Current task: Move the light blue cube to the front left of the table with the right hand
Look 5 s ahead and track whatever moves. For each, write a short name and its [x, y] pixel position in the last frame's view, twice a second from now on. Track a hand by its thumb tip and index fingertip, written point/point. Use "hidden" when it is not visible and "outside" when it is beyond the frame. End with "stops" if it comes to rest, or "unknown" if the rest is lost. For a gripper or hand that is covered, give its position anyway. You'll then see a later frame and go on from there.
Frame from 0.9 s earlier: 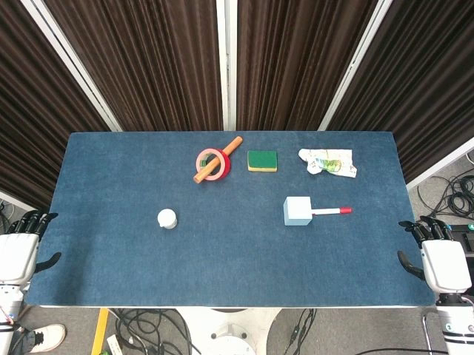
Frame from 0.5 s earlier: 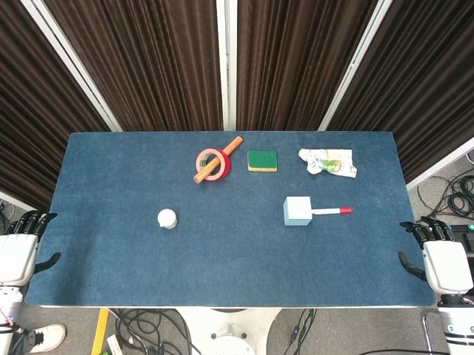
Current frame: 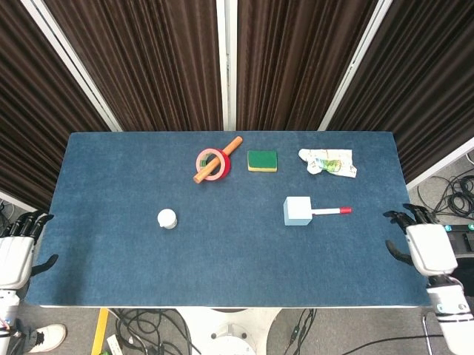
light blue cube: [298, 211] [298, 211] [298, 211] [298, 211] [298, 211] [298, 211] [296, 212] [295, 212] [256, 220] [236, 235] [220, 247]
white marker with red cap: [332, 212] [332, 212] [332, 212] [332, 212] [332, 212] [332, 212] [330, 209] [329, 206] [286, 209] [265, 220] [252, 237]
left robot hand: [57, 256]/[53, 216] [53, 260]/[49, 220] [52, 262]/[47, 222] [51, 263]/[45, 223] [51, 266]/[45, 225] [51, 267]/[44, 226] [50, 267]/[44, 226] [53, 266]/[47, 226] [50, 268]/[43, 228] stops
right robot hand: [387, 241]/[384, 214] [347, 216]/[339, 195] [335, 214]/[328, 197] [330, 214]/[324, 200] [329, 214]/[324, 202] [328, 214]/[324, 205] [331, 212]/[326, 203] [330, 210]/[324, 200] [287, 212]/[280, 202] [266, 223]/[258, 214] [254, 238]/[246, 229]

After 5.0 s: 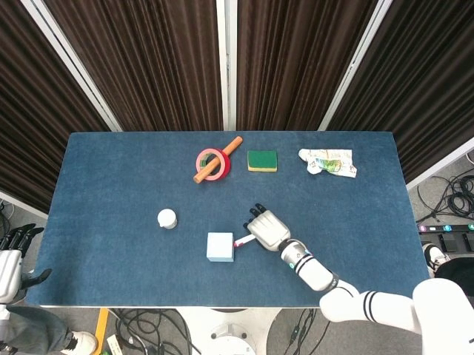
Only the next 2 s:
light blue cube: [220, 247] [196, 252] [183, 255] stops
white marker with red cap: [252, 237] [227, 241] [215, 239] [270, 225] [287, 225]
right robot hand: [254, 238]/[246, 229] [229, 242]/[222, 232] [216, 239]/[209, 230] [271, 226]/[264, 216] [302, 218]/[289, 199]

